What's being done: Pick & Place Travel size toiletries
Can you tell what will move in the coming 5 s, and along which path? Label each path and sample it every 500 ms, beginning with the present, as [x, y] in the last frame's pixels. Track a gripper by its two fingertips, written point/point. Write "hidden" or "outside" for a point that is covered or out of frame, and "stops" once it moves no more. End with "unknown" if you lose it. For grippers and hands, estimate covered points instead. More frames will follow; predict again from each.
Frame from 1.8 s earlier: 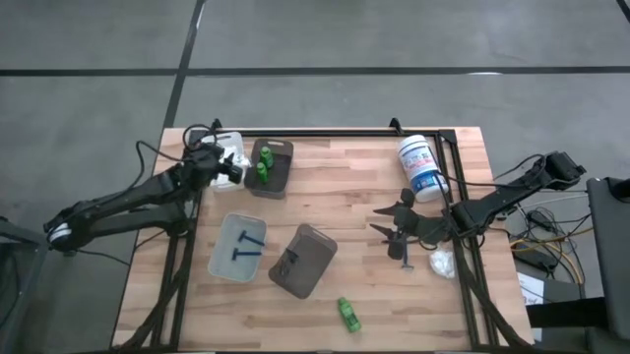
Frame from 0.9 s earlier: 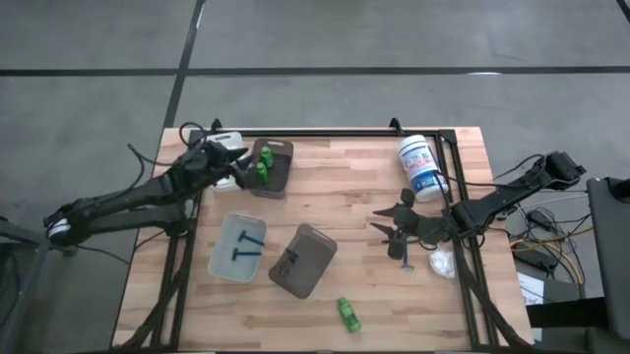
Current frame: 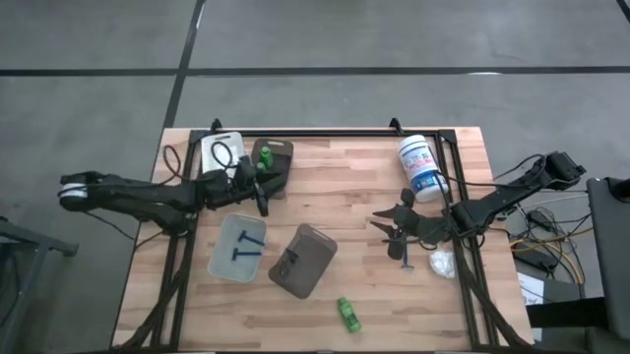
white plastic-wrapped packet: [443, 264] [443, 264] [443, 264] [443, 264] [443, 264] [443, 264] hidden hidden hidden hidden [372, 246]
robot's left gripper: [281, 172]/[285, 180] [305, 194]/[308, 205] [326, 221]/[326, 233] [330, 231]/[331, 243] [330, 236]/[330, 248] stops
robot's right gripper: [371, 222]/[372, 215] [370, 223]/[373, 213] [369, 225]/[373, 212] [377, 240]/[379, 228] [407, 255]/[411, 245] [432, 269]/[437, 261] [435, 266]/[441, 258] [440, 263]/[440, 263] [428, 264]/[428, 264] [394, 265]/[394, 264] [373, 251]/[373, 251]

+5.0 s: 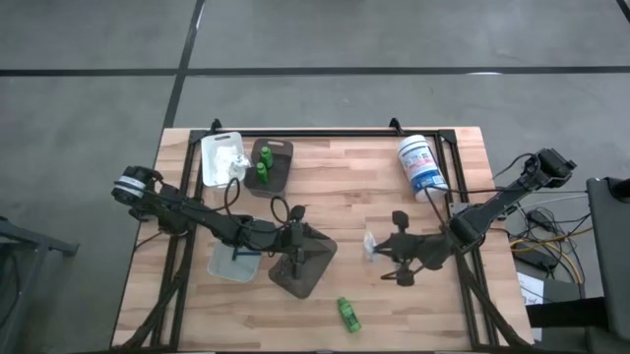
white plastic-wrapped packet: [372, 246] [352, 244] [339, 248] [338, 246] [335, 245] [333, 243] [331, 242] [328, 238] [325, 234] [317, 214] [302, 185]
robot's left gripper: [330, 239]/[329, 251] [330, 237]/[331, 250] [330, 233]/[331, 245] [329, 234]/[330, 247] [331, 237]/[331, 250] [331, 239]/[331, 248] [331, 241]/[331, 242] [330, 240]/[330, 240] [322, 229]/[322, 230] [315, 211]/[315, 211] [299, 180]/[299, 180]
robot's right gripper: [373, 251]/[373, 251] [353, 248]/[353, 248] [338, 253]/[338, 252] [342, 249]/[342, 249] [339, 249]/[339, 249] [335, 244]/[335, 244] [335, 244]/[335, 244] [336, 248]/[335, 239] [346, 247]/[345, 232] stops

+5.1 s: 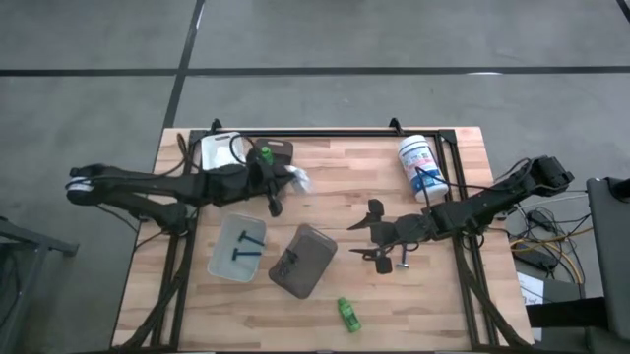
white plastic-wrapped packet: [298, 179] [278, 166] [257, 153] [233, 162] [231, 160] stops
robot's left gripper: [296, 175]/[296, 175] [275, 154]/[275, 154] [252, 145]/[252, 145] [218, 146]/[218, 146] [215, 149]/[217, 150] [212, 148]/[221, 153] [218, 147]/[228, 153] [249, 150]/[256, 159] [281, 186]/[284, 198] [301, 221]/[301, 234] [311, 230]/[312, 244]
robot's right gripper: [350, 250]/[348, 231] [350, 248]/[348, 232] [350, 247]/[349, 233] [350, 246]/[349, 234] [350, 245]/[349, 236] [350, 246]/[349, 235] [350, 248]/[349, 233] [350, 247]/[349, 233] [351, 251]/[350, 239] [379, 268]/[379, 255] [399, 252]/[407, 242]

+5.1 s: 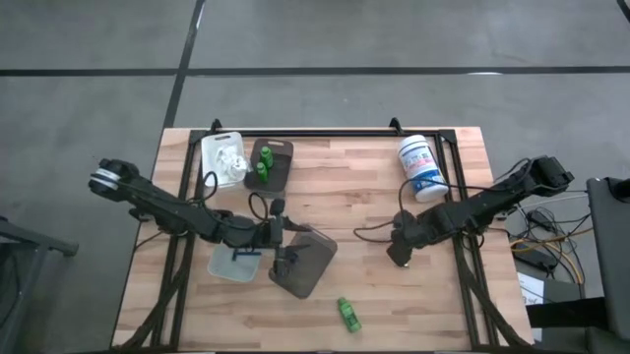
blue disposable razor: [405, 253] [406, 252] [411, 250] hidden hidden [352, 231] [349, 231] [330, 230] [292, 237] hidden hidden
robot's left gripper: [312, 231]/[312, 244] [312, 232]/[312, 245] [312, 231]/[312, 245] [309, 228]/[310, 242] [318, 228]/[318, 242] [339, 227]/[341, 240] [346, 229]/[347, 238] [337, 232]/[337, 235] [285, 237]/[285, 240] [244, 250]/[244, 253] [232, 248]/[232, 252]
robot's right gripper: [398, 249]/[407, 240] [404, 247]/[413, 240] [405, 247]/[406, 246] [365, 241]/[365, 240] [341, 230]/[341, 228] [340, 232]/[339, 230] [340, 232]/[339, 230] [340, 237]/[340, 229] [343, 243]/[342, 228] [347, 244]/[347, 231] [354, 260]/[352, 248]

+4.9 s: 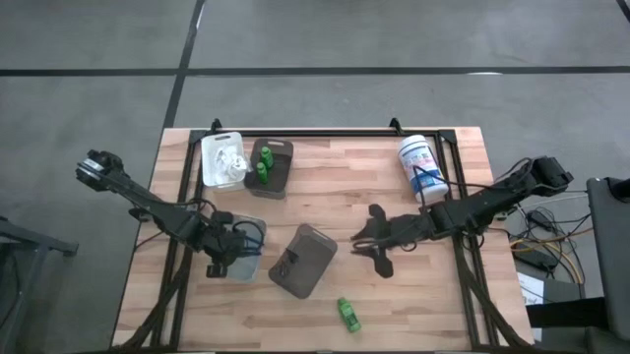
small green bottle: [348, 315] [348, 315] [348, 315] [348, 315] [348, 315] [350, 315] [366, 303] [380, 295] hidden hidden hidden
robot's left gripper: [233, 249]/[233, 252] [234, 241]/[233, 251] [257, 249]/[254, 261] [260, 253]/[256, 265] [259, 261]/[254, 273] [260, 263]/[255, 275] [262, 263]/[257, 275] [263, 264]/[258, 276] [271, 267]/[265, 280] [285, 262]/[281, 275] [310, 267]/[306, 280]
robot's right gripper: [351, 251]/[351, 240] [356, 273]/[354, 259] [349, 296]/[351, 284] [345, 315]/[351, 302] [347, 318]/[356, 303] [344, 318]/[356, 302] [369, 296]/[376, 282] [375, 293]/[379, 282] [374, 287]/[376, 277] [363, 271]/[365, 260] [343, 269]/[342, 257]

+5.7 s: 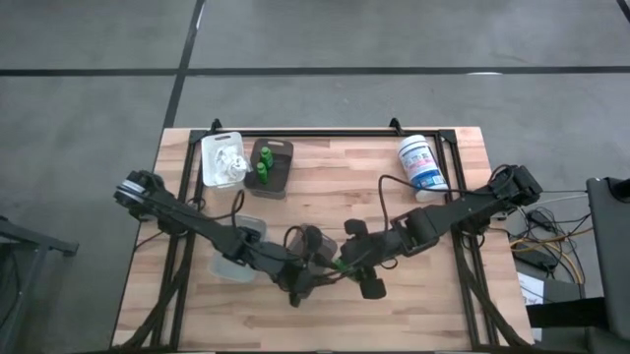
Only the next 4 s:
small green bottle: [348, 270] [347, 271] [346, 275] [346, 280] [344, 275] [326, 260] [311, 230] [297, 201] [282, 171]
robot's left gripper: [340, 268]/[336, 280] [345, 260]/[341, 272] [342, 269]/[336, 281] [343, 271]/[338, 281] [340, 266]/[337, 273] [318, 252]/[316, 259] [299, 216]/[299, 223] [292, 183]/[293, 190] [279, 166]/[281, 172]
robot's right gripper: [342, 275]/[340, 263] [343, 277]/[340, 266] [345, 285]/[341, 274] [342, 286]/[338, 275] [341, 283]/[336, 269] [348, 264]/[344, 245] [359, 251]/[356, 231] [366, 247]/[364, 230] [364, 240]/[363, 224]

